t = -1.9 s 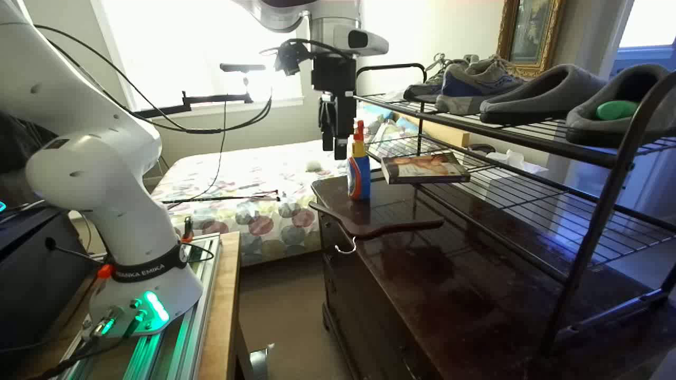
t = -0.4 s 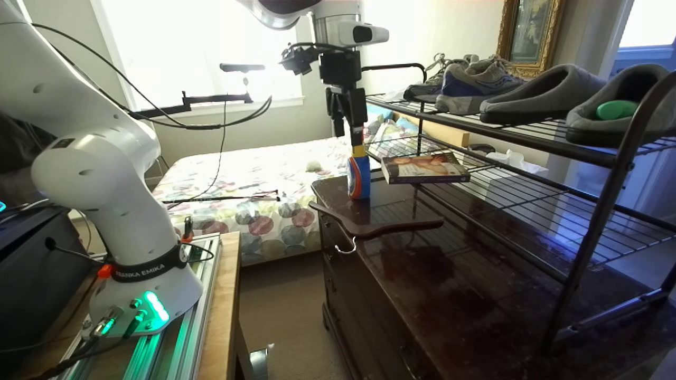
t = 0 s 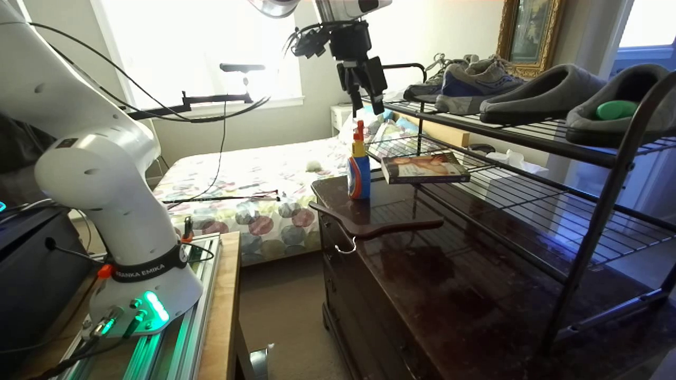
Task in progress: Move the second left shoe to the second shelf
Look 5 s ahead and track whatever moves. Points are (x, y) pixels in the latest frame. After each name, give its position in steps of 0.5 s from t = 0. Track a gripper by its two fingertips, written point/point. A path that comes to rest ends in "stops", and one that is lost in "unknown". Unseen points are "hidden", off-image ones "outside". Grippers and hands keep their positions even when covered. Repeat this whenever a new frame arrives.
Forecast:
grey and blue sneaker: (482, 88) (482, 88) (482, 88) (482, 88) (483, 88) (484, 89) (484, 90) (484, 89) (485, 89) (469, 79) (450, 66)
gripper: (380, 114)/(361, 111) (401, 78)/(379, 79) (445, 60)/(419, 66) (468, 72)/(442, 77) (480, 75)/(455, 79) (469, 91)/(445, 94) (473, 90)/(447, 94) (476, 87)/(451, 91) (475, 89)/(455, 91) (461, 75)/(441, 80) (435, 49)/(416, 58)

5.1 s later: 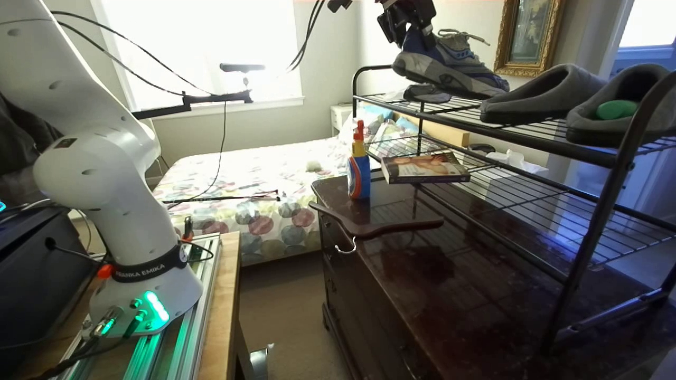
grey and blue sneaker: (448, 64) (426, 50) (380, 60) (342, 93) (344, 117) (346, 140) (354, 153) (372, 147) (393, 140) (395, 147) (404, 146)
gripper: (432, 48)/(413, 57) (407, 29)/(390, 41) (357, 32)/(343, 43) (324, 60)/(313, 67) (322, 105)/(311, 104) (326, 116)/(314, 113) (336, 135)/(328, 125) (348, 133)/(337, 124) (371, 123)/(358, 118) (376, 131)/(363, 125) (382, 129)/(368, 122)

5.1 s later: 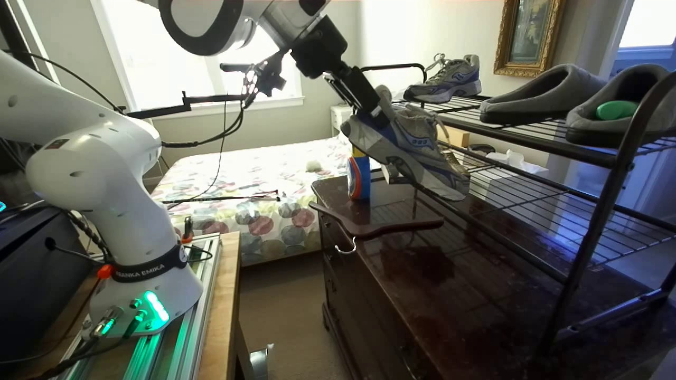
grey and blue sneaker: (406, 146) (414, 146) (421, 147) (430, 149) (440, 152) (448, 160) (463, 169) (475, 172) (480, 169) (481, 172) (483, 175)
gripper: (385, 126)/(372, 120) (398, 131)/(383, 123) (406, 135)/(391, 126) (415, 123)/(399, 114) (423, 139)/(407, 125) (432, 153)/(413, 139) (447, 161)/(427, 145) (453, 166)/(435, 149) (447, 161)/(431, 146) (451, 160)/(435, 146) (450, 165)/(435, 151)

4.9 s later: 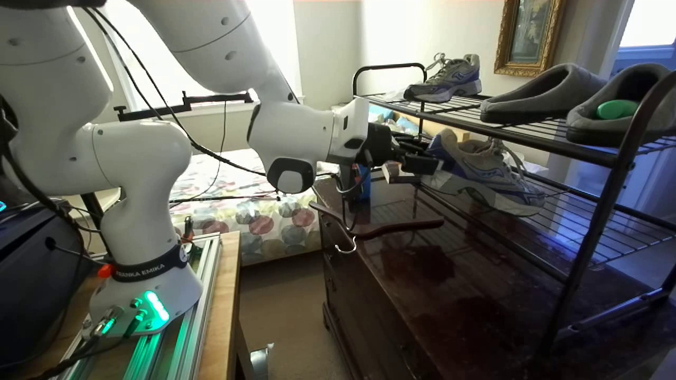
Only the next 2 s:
grey and blue sneaker: (483, 175) (487, 175) (492, 175) (495, 178) (496, 179)
gripper: (451, 164)/(436, 150) (446, 163)/(433, 151) (459, 165)/(446, 158) (462, 184)/(446, 178) (451, 201)/(431, 193)

